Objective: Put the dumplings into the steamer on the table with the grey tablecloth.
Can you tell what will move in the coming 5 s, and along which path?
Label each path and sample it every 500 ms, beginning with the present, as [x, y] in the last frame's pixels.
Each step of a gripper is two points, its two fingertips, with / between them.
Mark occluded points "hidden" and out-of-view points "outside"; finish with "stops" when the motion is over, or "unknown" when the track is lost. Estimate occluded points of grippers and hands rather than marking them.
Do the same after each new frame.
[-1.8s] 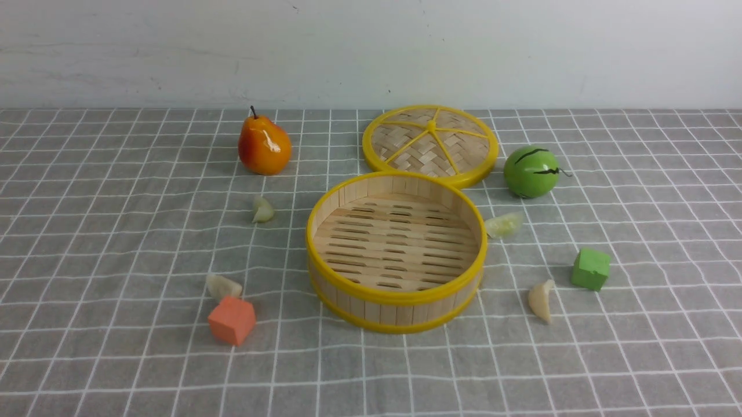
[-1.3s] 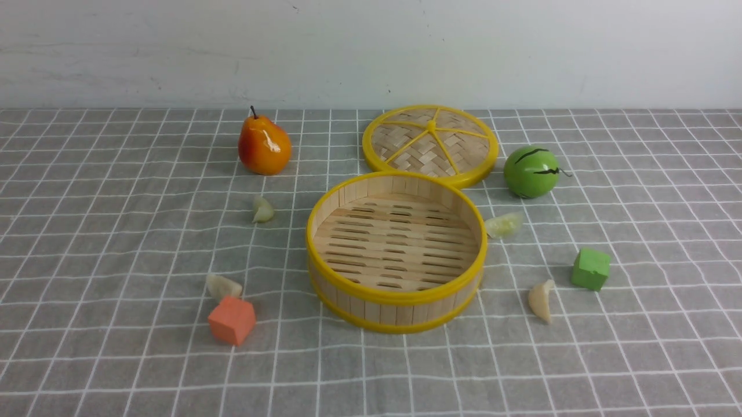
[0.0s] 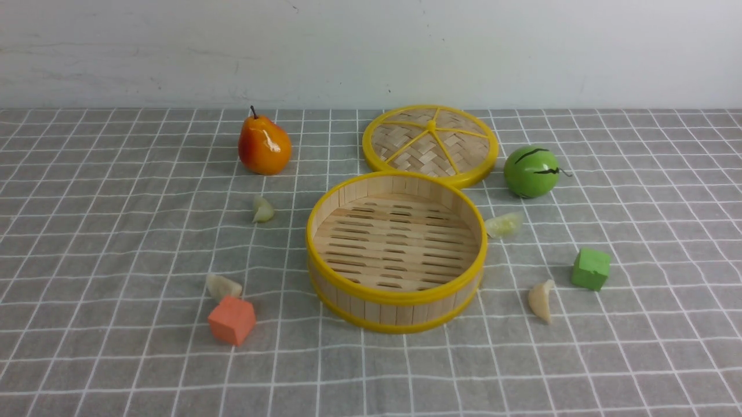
pale green dumpling: [263, 210] [263, 210] [263, 210] [263, 210] [263, 210] [263, 210] [263, 210] [262, 210] [258, 211] [285, 186] [333, 180]
robot's left gripper: outside outside outside outside [96, 186]/[96, 186] [247, 200]/[256, 197] [247, 212]/[282, 205] [260, 203]/[274, 201] [249, 216]/[278, 212] [249, 200]/[268, 198] [363, 185]/[384, 184]
robot's right gripper: outside outside outside outside outside [646, 349]/[647, 349] [642, 337]/[644, 336] [628, 336]/[631, 335] [627, 336]/[631, 335] [623, 335]/[628, 334] [623, 331]/[628, 330]

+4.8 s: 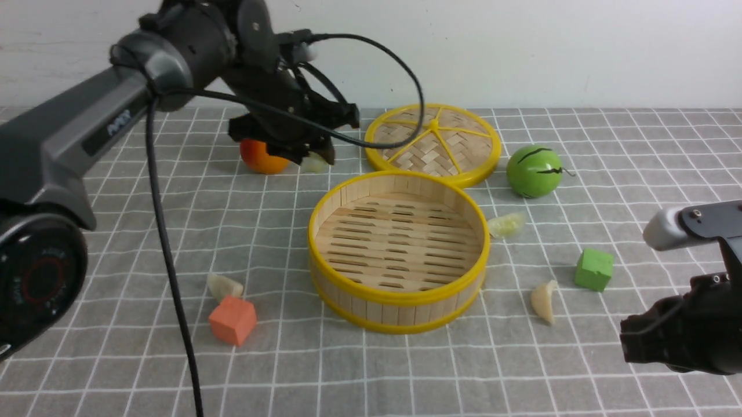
pale green dumpling: [314, 161] [362, 209] [371, 219] [371, 219] [371, 219] [371, 219] [371, 219] [371, 219] hidden hidden [371, 219]
white dumpling: [224, 287] [224, 287] [224, 287] [224, 287] [224, 287] [224, 279] [253, 252] [344, 228] [351, 263] stops
robot's left gripper: [310, 157]/[330, 154] [369, 211]/[389, 209] [346, 185]/[381, 184] [170, 170]/[201, 167] [189, 281]/[231, 267] [207, 298]/[239, 292] [225, 230]/[251, 227] [347, 230]/[372, 231] [347, 260]/[379, 263] [316, 151]/[358, 155] [136, 72]/[169, 74]
robot's right gripper: [623, 333]/[628, 332] [621, 331]/[627, 330] [619, 332]/[627, 330] [619, 338]/[627, 336] [619, 334]/[626, 333] [618, 333]/[627, 331] [618, 332]/[627, 331] [613, 336]/[622, 335] [609, 338]/[620, 336] [581, 310]/[611, 306] [522, 300]/[552, 298]

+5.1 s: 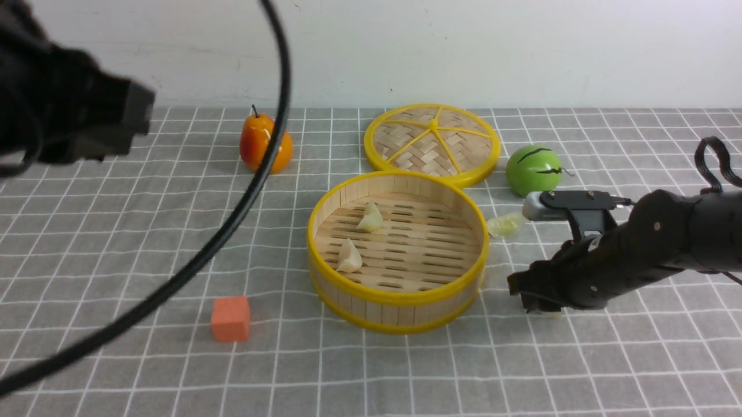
beige dumpling: [541, 301] hidden hidden [400, 256] stops
pale green dumpling: [504, 226] hidden hidden [504, 226] [504, 226] [506, 227] [508, 229] [475, 226] [443, 222] [410, 219] [415, 218]
robot's left gripper: [99, 114]/[123, 117] outside outside outside outside outside outside outside outside stops
robot's right gripper: [521, 304]/[547, 303] [497, 223]/[513, 223] [386, 254]/[401, 253] [391, 218]/[429, 218] [513, 216]/[546, 227] [489, 200]/[521, 210] [493, 222]/[519, 223] [504, 182]/[525, 183] [401, 220]/[422, 217] [405, 194]/[436, 189] outside

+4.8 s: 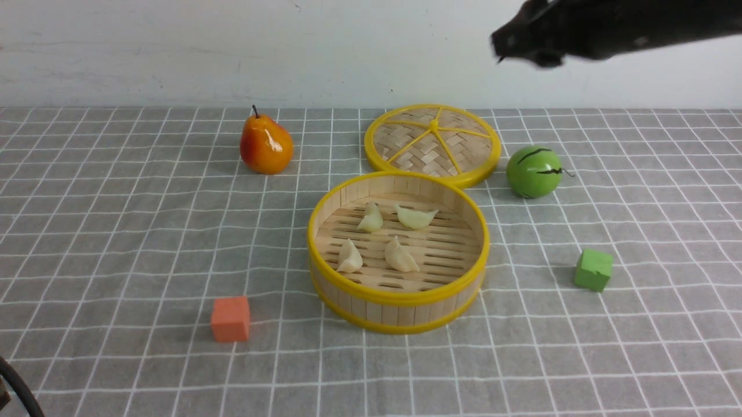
robot's right gripper: [490, 47]/[523, 40] outside outside outside outside outside stops

